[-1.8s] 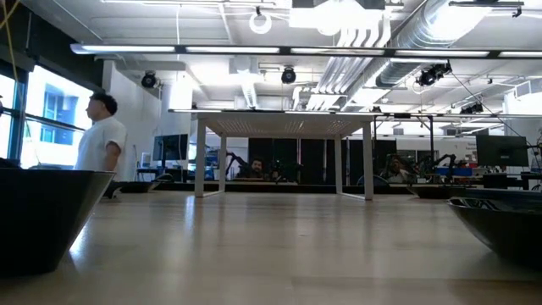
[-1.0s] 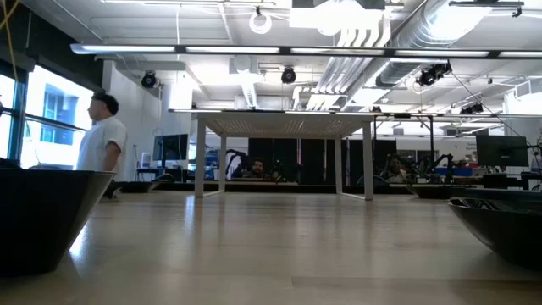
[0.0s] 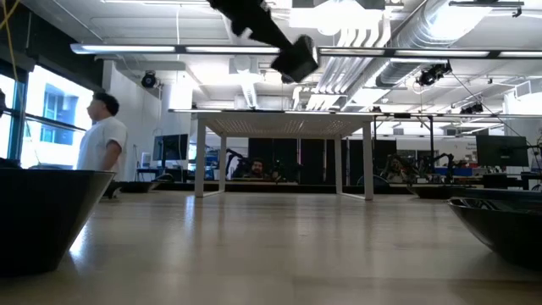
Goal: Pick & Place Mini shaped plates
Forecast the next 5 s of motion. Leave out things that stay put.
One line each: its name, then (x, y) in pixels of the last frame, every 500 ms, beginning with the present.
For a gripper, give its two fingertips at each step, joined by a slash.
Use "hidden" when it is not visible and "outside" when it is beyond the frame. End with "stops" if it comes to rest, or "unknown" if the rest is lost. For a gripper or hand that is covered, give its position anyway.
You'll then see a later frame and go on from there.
black square mini dish: (296, 59) (306, 95) (305, 101) stops
robot's left gripper: (291, 49)/(291, 49) (300, 86)/(300, 86) (299, 92)/(299, 93) (299, 92)/(298, 93) (297, 80)/(297, 85) (285, 40)/(285, 40) (253, 38)/(253, 38) (217, 50)/(217, 50) (205, 64)/(205, 64) (204, 70)/(204, 70) (202, 76)/(202, 76)
robot's right gripper: outside outside outside outside outside outside outside (344, 13)/(344, 13) (503, 104)/(505, 106) (528, 141)/(536, 154) outside/(540, 191)

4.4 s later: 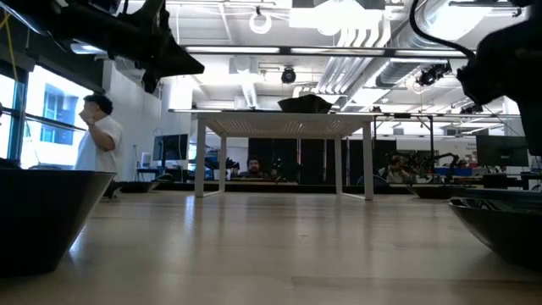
black oval mini dish: (522, 230) (521, 231) (520, 232) (504, 212) (387, 83) (296, 10) (278, 56) (264, 90) (262, 102) (274, 108) (274, 109)
robot's left gripper: (205, 70)/(205, 70) (202, 77)/(202, 77) (200, 77)/(200, 77) (198, 79)/(198, 79) (199, 80)/(199, 80) (201, 76)/(201, 76) (203, 74)/(203, 74) (205, 67)/(205, 67) stops
robot's right gripper: outside (538, 143)/(533, 172) outside/(540, 245) (533, 232)/(532, 234) (388, 77)/(388, 78) (305, 17)/(306, 18) (284, 67)/(284, 67) (282, 92)/(283, 92) (278, 102)/(279, 102) stops

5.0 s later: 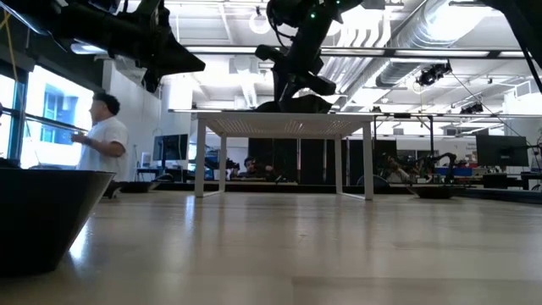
robot's left gripper: (205, 67)/(205, 67) (205, 67)/(205, 67) (205, 72)/(205, 72) (200, 68)/(200, 68) (136, 76)/(136, 75) outside outside outside outside outside (224, 38)/(224, 38)
robot's right gripper: (278, 102)/(282, 105) (277, 90)/(282, 93) (291, 50)/(291, 51) (321, 16)/(321, 16) (364, 20)/(364, 20) (367, 22)/(367, 22) (367, 21)/(367, 22) (367, 21)/(367, 21) (367, 21)/(367, 21) (367, 19)/(367, 19) (356, 25)/(356, 27)

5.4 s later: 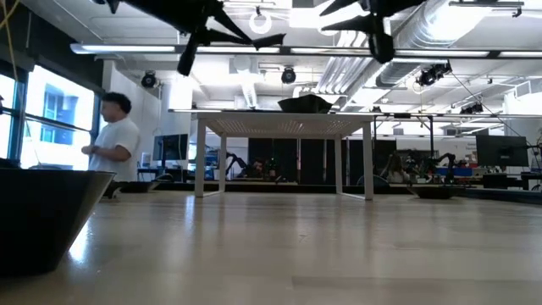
shallow black mini plate: (268, 41) (270, 41) (272, 42) (279, 50) (295, 70) (312, 89) (320, 108) hidden hidden hidden hidden
robot's left gripper: (252, 43)/(252, 43) (255, 44)/(255, 44) (255, 43)/(255, 43) (258, 38)/(258, 37) (237, 37)/(244, 19) (232, 12)/(233, 8) (233, 9)/(233, 9) (233, 10)/(233, 9) (230, 22)/(230, 22) (228, 34)/(228, 34) (223, 43)/(223, 42)
robot's right gripper: (318, 18)/(321, 28) (289, 31)/(293, 40) (287, 36)/(289, 39) (289, 40)/(289, 40) (292, 42)/(292, 42) (323, 85)/(323, 85) (327, 111)/(327, 111) (324, 108)/(328, 113) (340, 64)/(340, 65) (453, 47)/(453, 48) outside

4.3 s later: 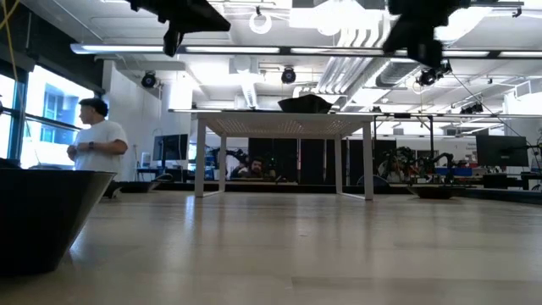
small glossy black dish: hidden hidden hidden hidden hidden hidden (366, 2) (299, 56) (297, 86) (297, 92) hidden
robot's left gripper: (230, 28)/(230, 28) (225, 40)/(225, 40) (222, 51)/(222, 51) stops
robot's right gripper: (383, 50)/(383, 51) outside outside outside outside outside (373, 3)/(374, 4) (309, 61)/(310, 62) (306, 87)/(306, 88) (305, 91)/(305, 91) (305, 91)/(307, 94)

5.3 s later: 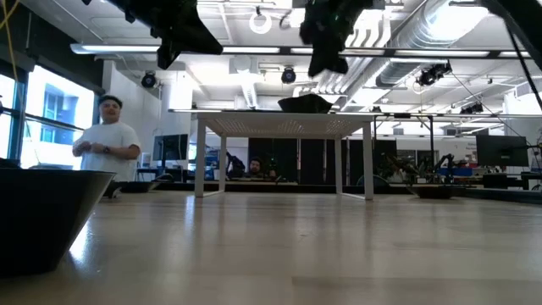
black angular mini bowl: hidden hidden hidden hidden hidden hidden hidden (38, 172) (174, 146) (236, 158) (257, 175)
robot's left gripper: (222, 52)/(222, 52) (209, 60)/(209, 60) (159, 87)/(159, 87) (90, 115)/(90, 112) (84, 142)/(79, 136) (59, 165)/(53, 161) (40, 186)/(36, 184) (56, 166)/(56, 166) (182, 133)/(182, 133) (222, 165)/(223, 164) (235, 172)/(237, 170)
robot's right gripper: (310, 76)/(311, 76) (298, 18)/(298, 18) (348, 9)/(348, 9) (355, 5)/(355, 5) (355, 4)/(355, 4) (355, 2)/(355, 3) (355, 1)/(355, 2) (354, 0)/(354, 1) outside stops

